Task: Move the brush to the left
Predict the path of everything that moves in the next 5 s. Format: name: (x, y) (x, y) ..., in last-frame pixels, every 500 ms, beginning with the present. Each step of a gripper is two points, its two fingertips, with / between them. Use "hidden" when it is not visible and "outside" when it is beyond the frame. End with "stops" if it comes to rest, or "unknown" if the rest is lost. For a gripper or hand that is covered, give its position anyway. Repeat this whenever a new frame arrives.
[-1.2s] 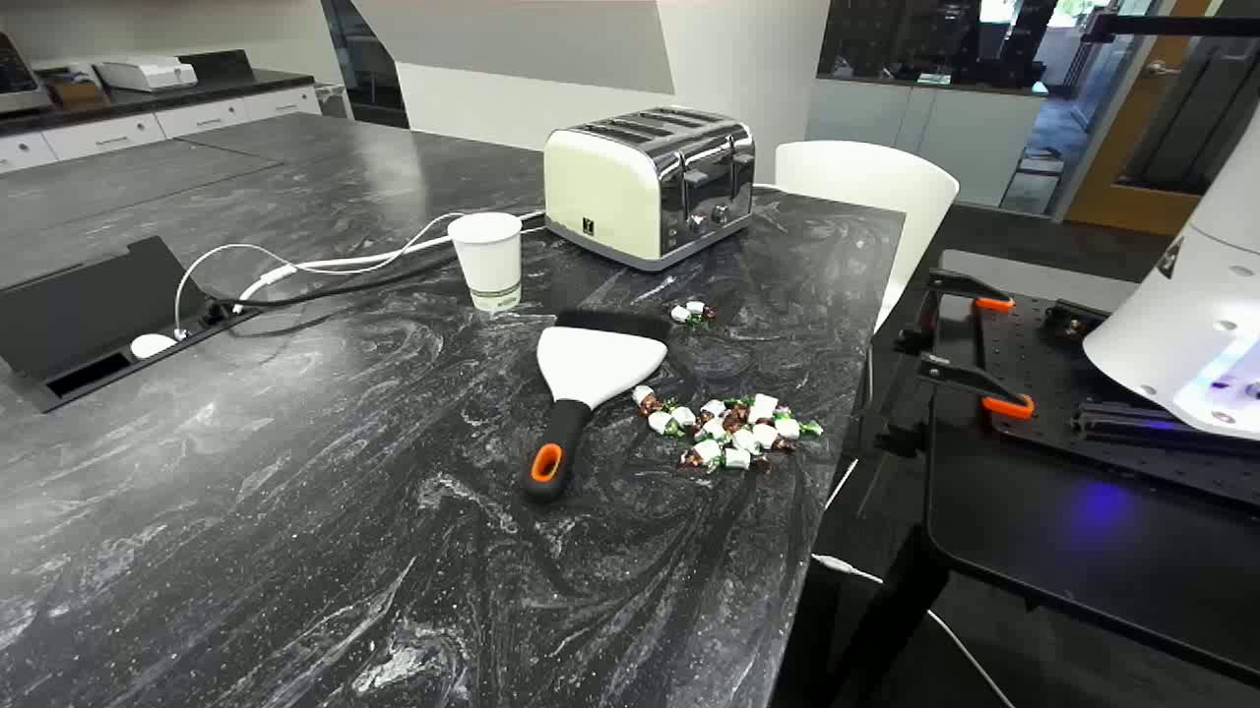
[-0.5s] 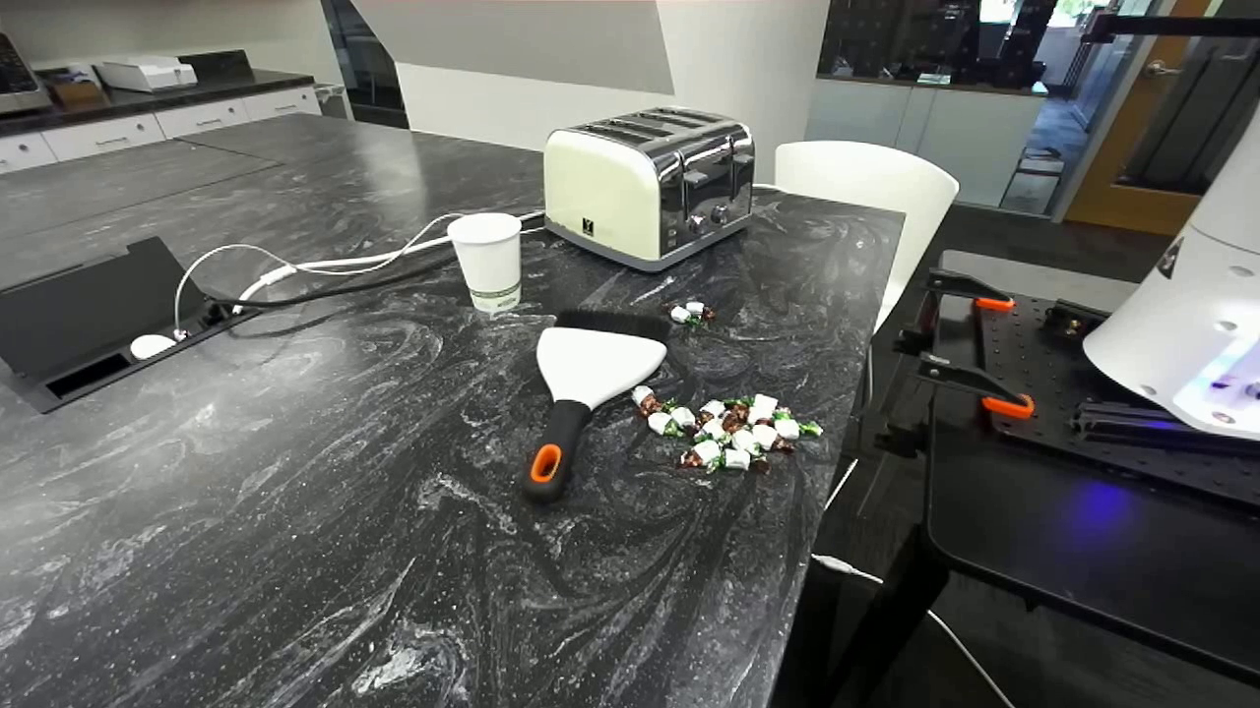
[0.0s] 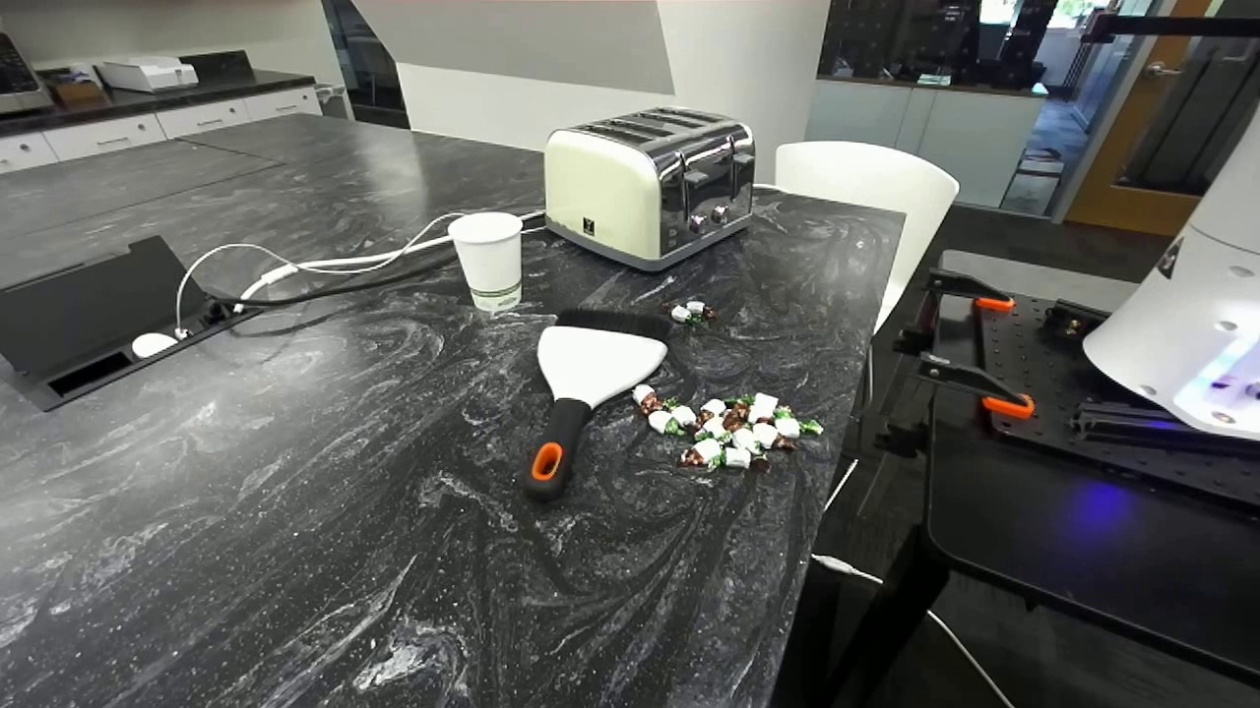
gripper: outside (776, 159)/(657, 160) (764, 179)/(645, 182) (714, 215)/(593, 208) (681, 314)/(568, 309) (632, 398)/(525, 394) (614, 426)/(513, 421) (611, 441)/(511, 437) (611, 436)/(515, 430) (605, 444)/(528, 439) (577, 446)/(537, 443)

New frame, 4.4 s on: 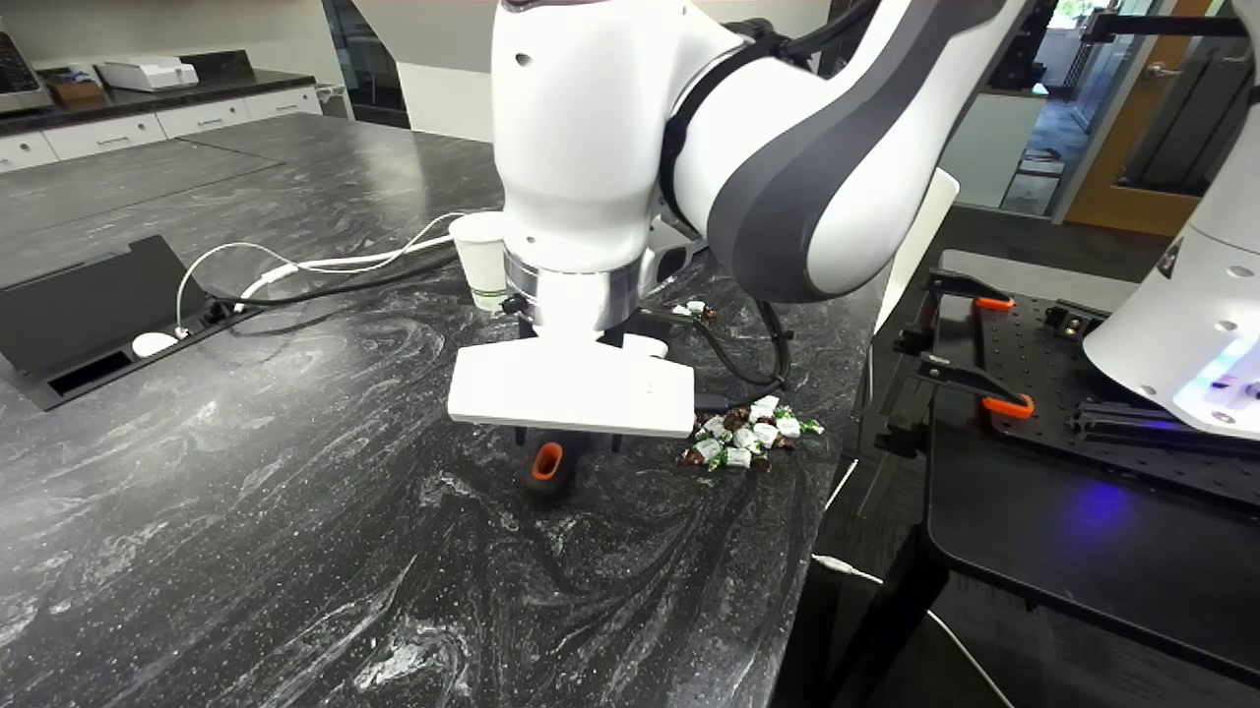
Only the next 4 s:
white hand brush with black and orange handle: (589, 385) (570, 383) (551, 381) (488, 401) (397, 437) (293, 499) (246, 527) (254, 517) (262, 506)
gripper: (611, 441)/(522, 436) (577, 446)/(537, 443) (565, 444)/(524, 443) (530, 428)/(483, 438) (482, 458)/(440, 483) (391, 520)/(350, 560) (401, 540)/(369, 581) (405, 511)/(359, 566) (346, 396)/(219, 477)

